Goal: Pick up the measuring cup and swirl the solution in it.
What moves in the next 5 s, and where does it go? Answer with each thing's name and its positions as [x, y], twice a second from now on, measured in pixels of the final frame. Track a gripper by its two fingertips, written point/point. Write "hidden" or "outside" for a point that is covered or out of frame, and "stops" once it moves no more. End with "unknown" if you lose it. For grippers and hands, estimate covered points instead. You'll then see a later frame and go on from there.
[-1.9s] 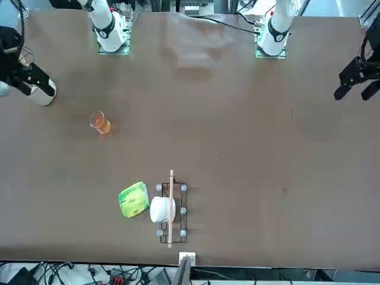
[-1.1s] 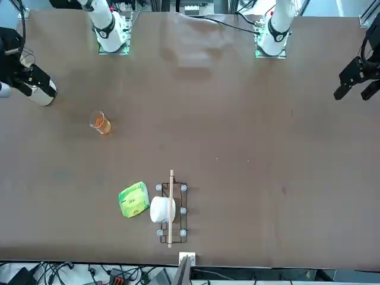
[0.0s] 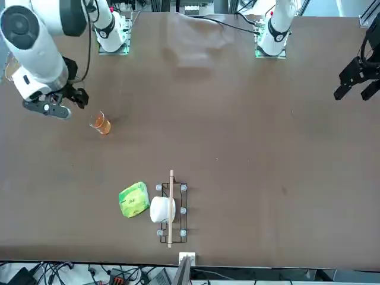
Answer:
left gripper: [87, 101]/[82, 108] [97, 113]/[93, 120] [113, 125]/[110, 131] [113, 126]/[106, 132] [113, 126]/[103, 133] [110, 127]/[101, 133] [110, 128]/[101, 132] [110, 128]/[101, 132] [110, 127]/[101, 132] [109, 126]/[101, 131] [109, 124]/[101, 130]

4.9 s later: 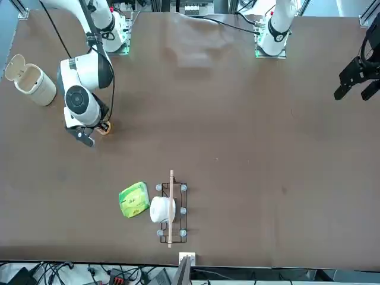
left gripper: [109, 125]/[100, 131] [109, 120]/[101, 129] [108, 118]/[101, 127] [105, 118]/[100, 127] [103, 118]/[99, 126] stops

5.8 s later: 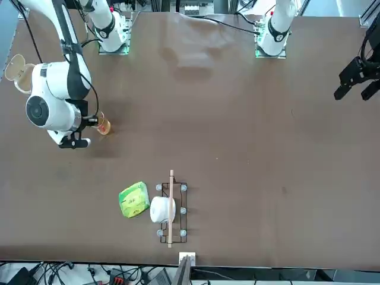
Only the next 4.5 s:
left gripper: [99, 117]/[97, 125] [98, 117]/[96, 125] [97, 116]/[94, 125] [96, 117]/[94, 125] [99, 118]/[98, 126] [104, 119]/[103, 126] [108, 119]/[107, 126] [111, 118]/[110, 125] [100, 119]/[99, 126] [74, 113]/[75, 123]

